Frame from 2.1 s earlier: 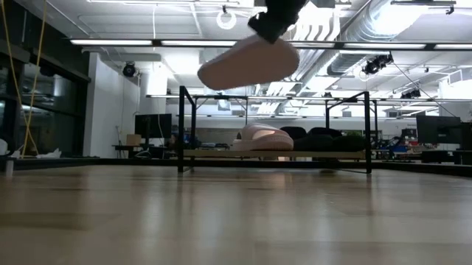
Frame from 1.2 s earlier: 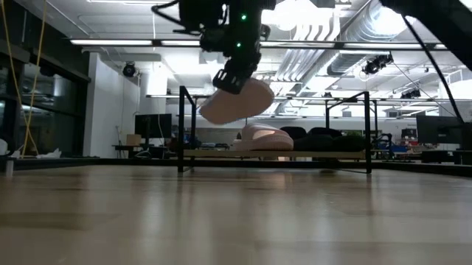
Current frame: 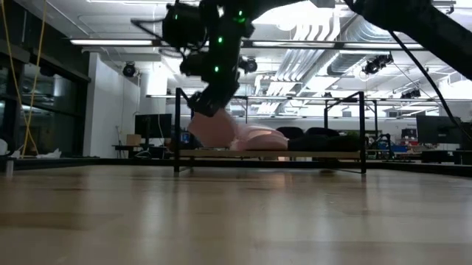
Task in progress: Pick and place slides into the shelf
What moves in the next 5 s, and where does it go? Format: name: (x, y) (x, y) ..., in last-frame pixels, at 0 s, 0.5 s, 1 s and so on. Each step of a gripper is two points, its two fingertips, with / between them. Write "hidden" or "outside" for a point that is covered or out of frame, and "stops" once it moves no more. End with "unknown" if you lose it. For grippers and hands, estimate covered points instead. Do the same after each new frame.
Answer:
pink slide sandal: (213, 128) (210, 133) (206, 135) (202, 138) stops
robot's right gripper: (219, 110)/(219, 110) (210, 124)/(211, 123) (202, 121)/(209, 112) (205, 112)/(212, 104) (204, 103)/(208, 99) (225, 16)/(227, 26) outside outside outside outside outside

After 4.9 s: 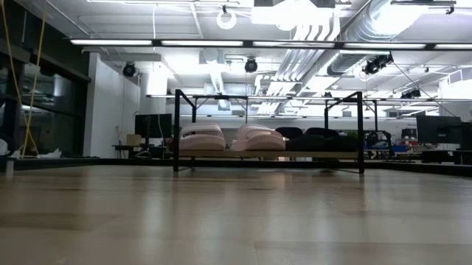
robot's left gripper: outside outside outside (106, 12)/outside (116, 22)/(107, 8) (120, 37)/(109, 23) (120, 45)/(109, 32) (120, 48)/(109, 35) (120, 51)/(109, 39) (120, 54)/(110, 42) (118, 60)/(106, 49)
robot's right gripper: outside outside outside outside outside outside outside outside outside outside (413, 35)/(385, 57)

